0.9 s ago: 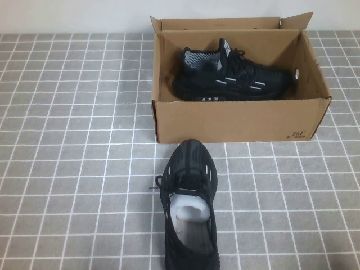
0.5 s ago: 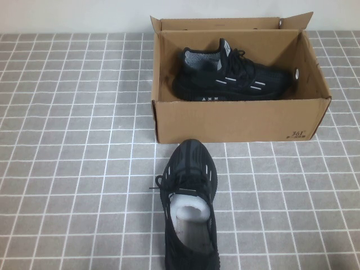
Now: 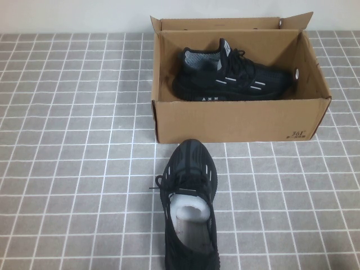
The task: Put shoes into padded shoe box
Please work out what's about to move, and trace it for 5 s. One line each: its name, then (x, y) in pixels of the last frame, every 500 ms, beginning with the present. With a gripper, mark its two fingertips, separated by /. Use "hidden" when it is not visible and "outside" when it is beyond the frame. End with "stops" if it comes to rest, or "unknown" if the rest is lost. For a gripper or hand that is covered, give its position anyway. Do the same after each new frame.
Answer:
black sneaker with white stuffing: (190, 207) (190, 207) (190, 207) (190, 207) (190, 207) (190, 207) (195, 205) (218, 193) (247, 143) (263, 78) (246, 77)
robot's left gripper: outside outside outside outside (36, 126)/(36, 126) (152, 169)/(152, 170) (184, 175)/(188, 205) (197, 195)/(197, 198) (249, 115)/(250, 115) outside (255, 29)/(256, 29)

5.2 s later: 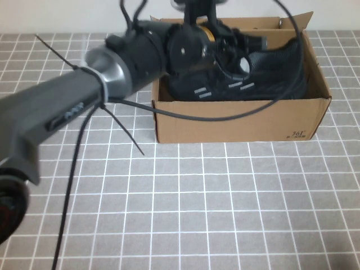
black sneaker with white stuffing: (239, 76) (238, 89) (233, 101) stops
robot's left gripper: (257, 52)/(257, 52) (260, 63)/(263, 62) (240, 39)/(245, 40) outside (3, 167)/(4, 167) outside outside outside outside outside outside

